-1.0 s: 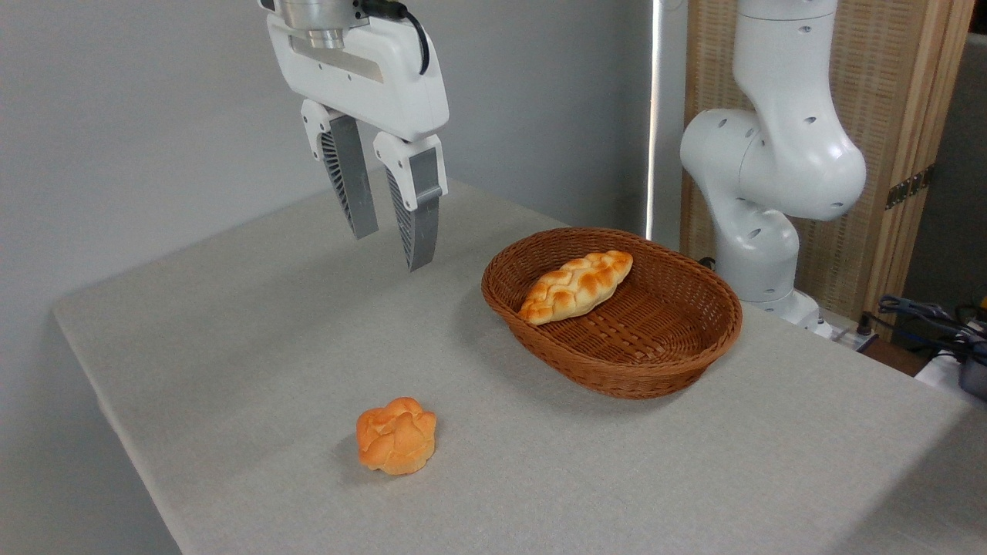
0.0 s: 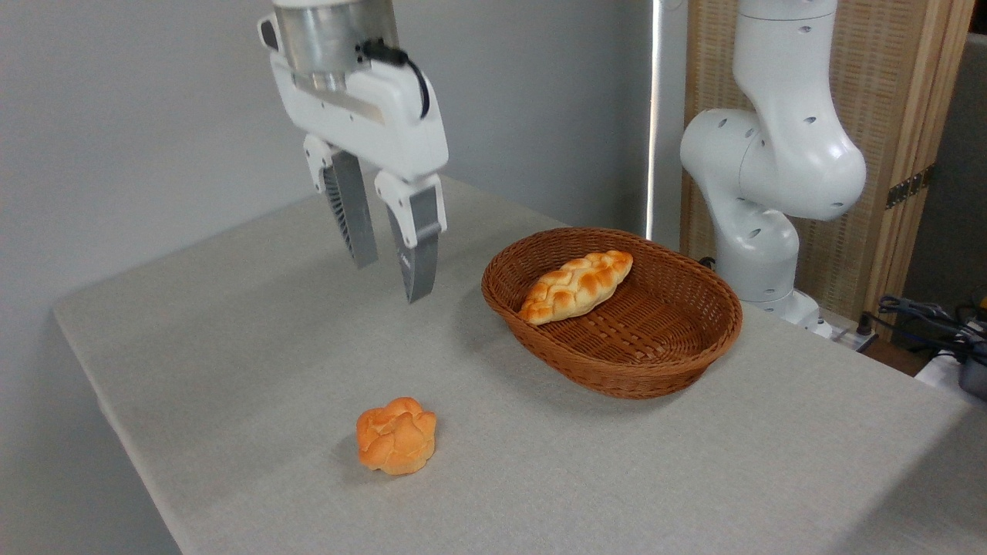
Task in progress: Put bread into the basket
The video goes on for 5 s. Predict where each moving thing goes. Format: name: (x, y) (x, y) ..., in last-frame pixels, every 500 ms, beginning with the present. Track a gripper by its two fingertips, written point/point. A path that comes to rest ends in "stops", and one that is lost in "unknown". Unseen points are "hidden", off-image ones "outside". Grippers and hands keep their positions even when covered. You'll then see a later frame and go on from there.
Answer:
round orange bread roll: (396, 436) (396, 436) (396, 436) (396, 436) (393, 433) (395, 436) (440, 362) (517, 318) (608, 305) (618, 315) (619, 321)
white gripper with gray fingers: (367, 264)/(419, 299) (370, 318)/(420, 356) (373, 373)/(421, 413) (381, 402)/(424, 442) (372, 418)/(415, 459) (379, 424)/(407, 450) (424, 348)/(448, 369) (502, 305)/(523, 324) (595, 296)/(614, 313) (606, 308)/(626, 327) (605, 307)/(635, 338)

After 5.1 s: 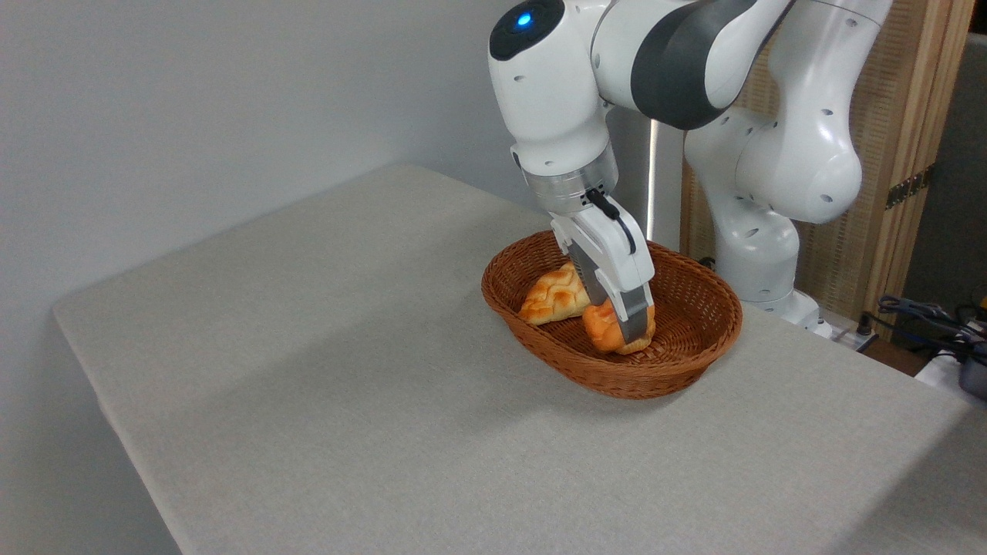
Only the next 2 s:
white gripper with gray fingers: (603, 305)/(637, 339) (571, 277)/(612, 319) (472, 224)/(515, 268) (436, 234)/(486, 277) (401, 244)/(456, 287)

